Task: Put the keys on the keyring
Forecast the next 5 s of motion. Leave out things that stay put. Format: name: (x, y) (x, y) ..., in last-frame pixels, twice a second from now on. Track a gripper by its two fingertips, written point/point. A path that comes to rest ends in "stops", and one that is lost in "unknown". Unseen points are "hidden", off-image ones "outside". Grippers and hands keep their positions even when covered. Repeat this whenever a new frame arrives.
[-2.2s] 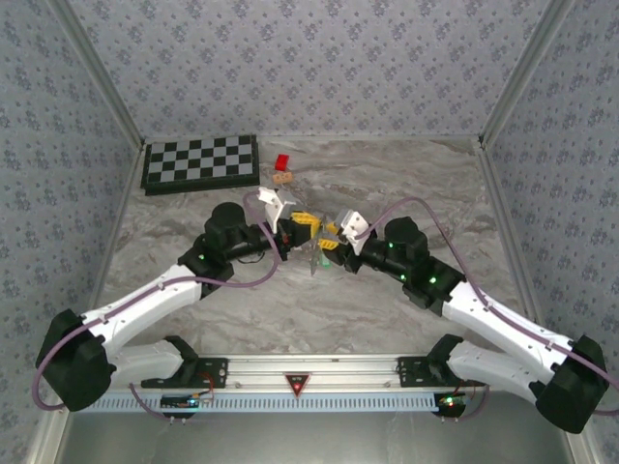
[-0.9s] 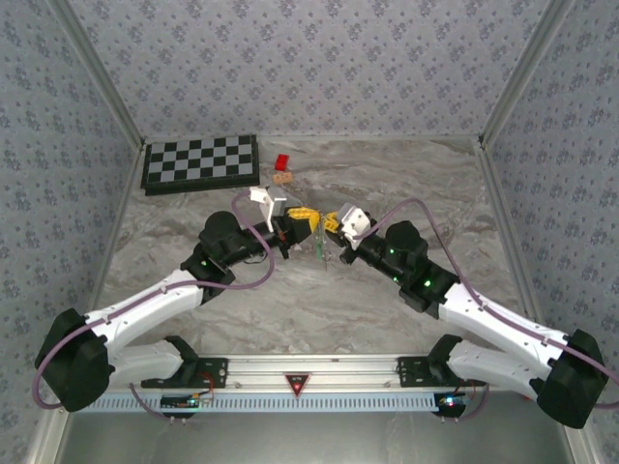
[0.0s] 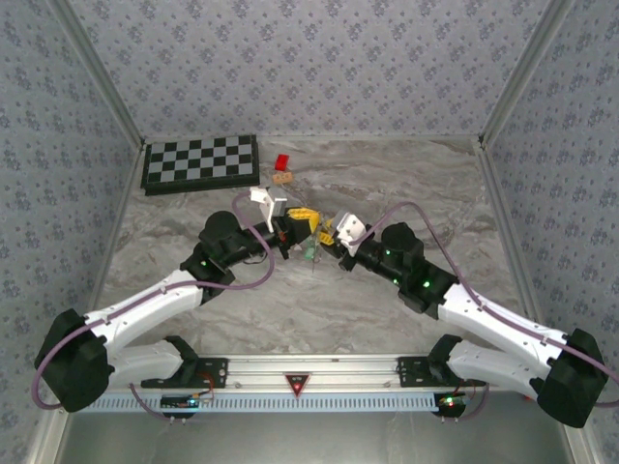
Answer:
metal keyring with green-tagged keys: (313, 247) (317, 242) (321, 242) (317, 244) (314, 243) (316, 242) (322, 240) (323, 248) (318, 258) (316, 262) (318, 266)
robot's left gripper: (317, 214)/(318, 214) (315, 213)/(315, 214) (315, 213)/(315, 214) (315, 212)/(315, 213) (314, 213)/(315, 213) (314, 211)/(315, 212) (304, 208)/(308, 212) (304, 222)/(307, 227) (310, 231)/(313, 236) (311, 231)/(315, 236) (316, 236)/(318, 241)
robot's right gripper: (320, 232)/(324, 225) (349, 215)/(357, 209) (331, 209)/(334, 204) (321, 213)/(323, 207) (319, 214)/(321, 208) (320, 212)/(320, 212) (331, 214)/(331, 214) (329, 224)/(329, 224) (322, 236)/(323, 236) stops

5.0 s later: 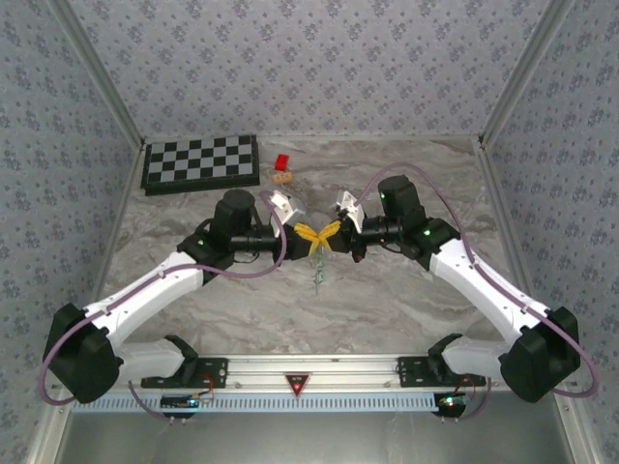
metal keyring with green-tagged keys: (318, 266) (323, 262) (326, 256) (322, 248) (316, 246) stops
robot's left gripper: (316, 236)/(318, 241) (318, 238)/(318, 239) (317, 233)/(317, 233) (315, 221)/(315, 221) (314, 216)/(314, 216) (314, 215)/(314, 215) (314, 216)/(314, 216) (313, 215)/(313, 215) stops
robot's right gripper: (320, 238)/(320, 238) (321, 237)/(321, 237) (328, 233)/(332, 225) (323, 237)/(328, 227) (319, 231)/(324, 223) (318, 229)/(318, 229) (316, 236)/(319, 230) (333, 221)/(338, 214) (320, 217)/(323, 210) (315, 216)/(316, 213) (316, 217)/(316, 217)

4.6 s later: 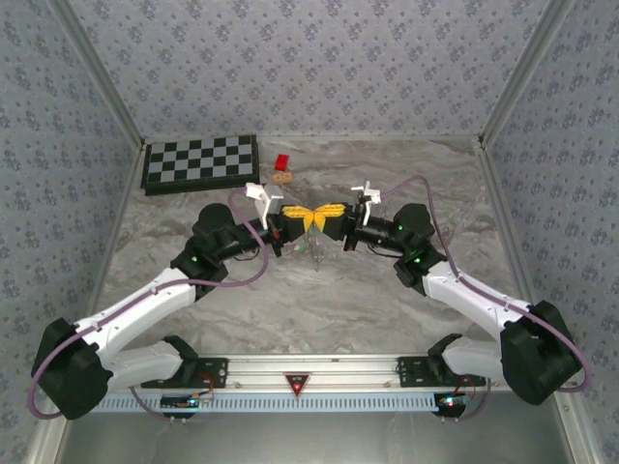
metal keyring with green-tagged keys: (313, 243) (311, 246) (322, 246) (317, 260) (314, 268) (317, 268) (320, 267) (326, 258) (318, 257) (318, 256) (319, 248)
robot's left gripper: (312, 213)/(312, 213) (308, 215)/(310, 217) (301, 218)/(306, 225) (307, 231)/(311, 238) (311, 237)/(314, 243) (314, 241)/(317, 247) (315, 245)/(315, 246) (315, 238)/(315, 239) (315, 232)/(315, 232) stops
robot's right gripper: (314, 215)/(315, 213) (318, 218)/(318, 218) (325, 221)/(325, 221) (319, 240)/(319, 240) (319, 243)/(319, 243) (318, 244)/(318, 244) (318, 244)/(318, 244) (328, 238)/(332, 229) (323, 237)/(329, 227) (322, 236)/(327, 226) (329, 228)/(333, 219)

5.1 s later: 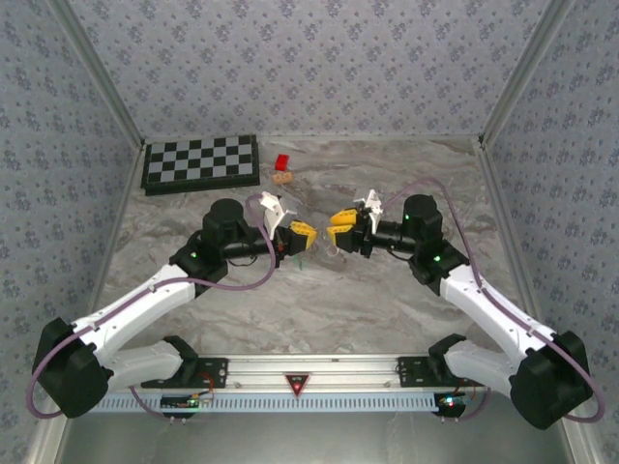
metal keyring with green-tagged keys: (318, 246) (320, 250) (322, 255) (324, 259) (321, 261) (317, 263) (315, 265) (322, 265) (318, 258) (319, 251) (323, 244)
robot's left gripper: (315, 232)/(315, 233) (315, 232)/(315, 233) (314, 231)/(314, 231) (312, 236)/(314, 240) (314, 234)/(316, 238) (315, 235)/(318, 241) (317, 237)/(319, 242) (318, 238)/(318, 239) (312, 229)/(312, 229) (313, 221)/(314, 222) (314, 219)/(314, 219)
robot's right gripper: (327, 230)/(331, 221) (321, 234)/(324, 226) (320, 231)/(320, 231) (322, 236)/(322, 236) (321, 241)/(321, 241) (321, 242)/(321, 242) (321, 242)/(321, 242) (322, 241)/(323, 238) (326, 235)/(331, 226) (316, 239)/(323, 228) (321, 227)/(323, 225)

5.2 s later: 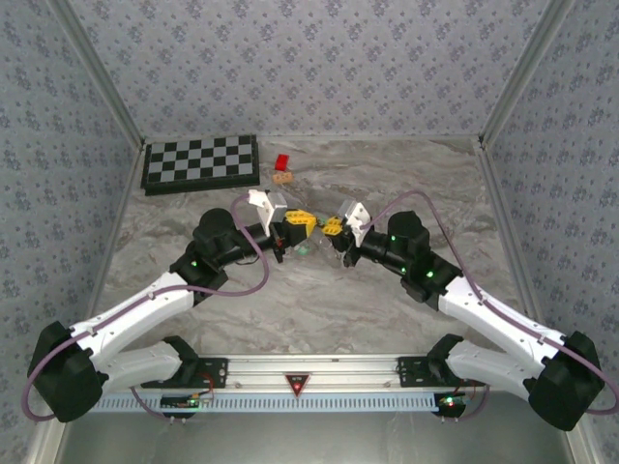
metal keyring with green-tagged keys: (324, 242) (310, 251) (306, 246) (314, 244) (309, 241) (309, 242) (313, 246) (313, 246) (309, 244) (309, 247) (313, 248)
robot's right gripper: (321, 227)/(321, 227) (314, 237)/(314, 236) (311, 246)/(315, 239) (335, 222)/(341, 214) (325, 213)/(328, 206) (319, 210)/(321, 204) (316, 212)/(317, 209) (317, 214)/(318, 210) (317, 215)/(318, 212) (317, 218)/(317, 215) (317, 217)/(317, 217)

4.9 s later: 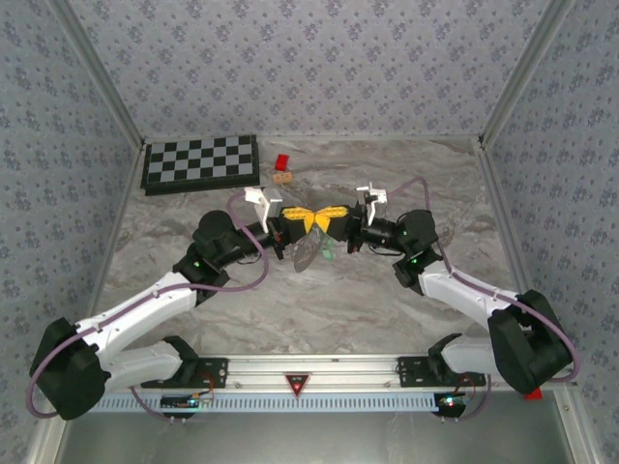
metal keyring with green-tagged keys: (312, 247) (316, 250) (316, 258) (316, 264) (320, 267) (318, 268) (316, 268) (317, 268) (319, 266) (318, 260) (315, 249)
robot's left gripper: (312, 213)/(312, 214) (299, 203)/(304, 209) (301, 222)/(304, 227) (308, 233)/(311, 237) (310, 236)/(313, 242) (314, 240)/(316, 245) (314, 241)/(316, 245) (315, 241)/(317, 245) (316, 242)/(316, 243) (311, 234)/(311, 234) (309, 219)/(310, 219)
robot's right gripper: (317, 217)/(317, 217) (325, 222)/(325, 222) (324, 233)/(324, 233) (321, 240)/(321, 240) (319, 242)/(319, 242) (319, 243)/(319, 243) (319, 242)/(319, 242) (319, 242)/(319, 242) (319, 242)/(320, 241) (331, 235)/(335, 226) (321, 239)/(326, 226)

